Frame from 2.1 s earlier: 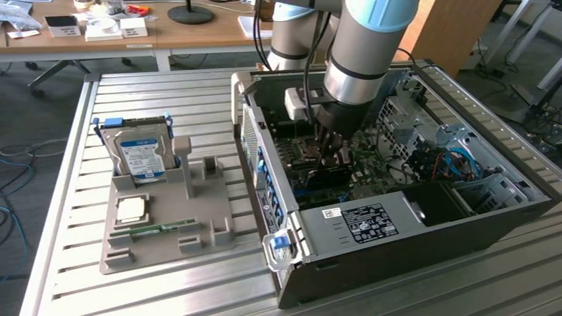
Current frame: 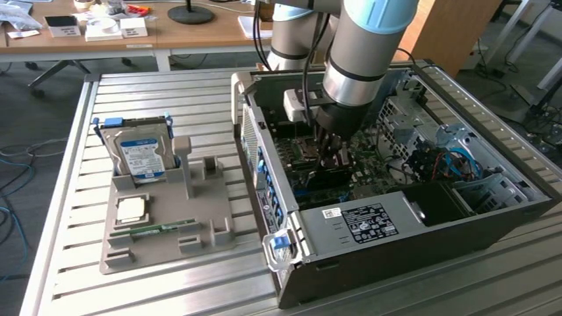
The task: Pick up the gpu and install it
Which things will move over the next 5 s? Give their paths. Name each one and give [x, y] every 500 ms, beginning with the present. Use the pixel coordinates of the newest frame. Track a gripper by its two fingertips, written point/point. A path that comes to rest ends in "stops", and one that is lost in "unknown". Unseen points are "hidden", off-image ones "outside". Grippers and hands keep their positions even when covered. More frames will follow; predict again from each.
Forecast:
gripper: [320, 168]/[320, 169] [320, 168]/[320, 169] [320, 169]/[320, 169] [320, 169]/[320, 169] [320, 169]/[320, 170] [319, 170]/[319, 170] [319, 170]/[319, 170] [319, 169]/[320, 169] [321, 166]/[321, 166] [322, 162]/[322, 162] [323, 157]/[323, 158]

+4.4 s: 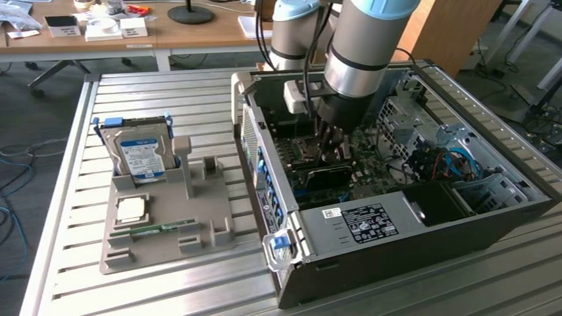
gripper: [321, 163]/[322, 163] [323, 158]/[323, 158] [323, 156]/[323, 157] [323, 156]/[323, 157] [324, 155]/[324, 155] [325, 151]/[325, 152] [326, 148]/[326, 148] stops

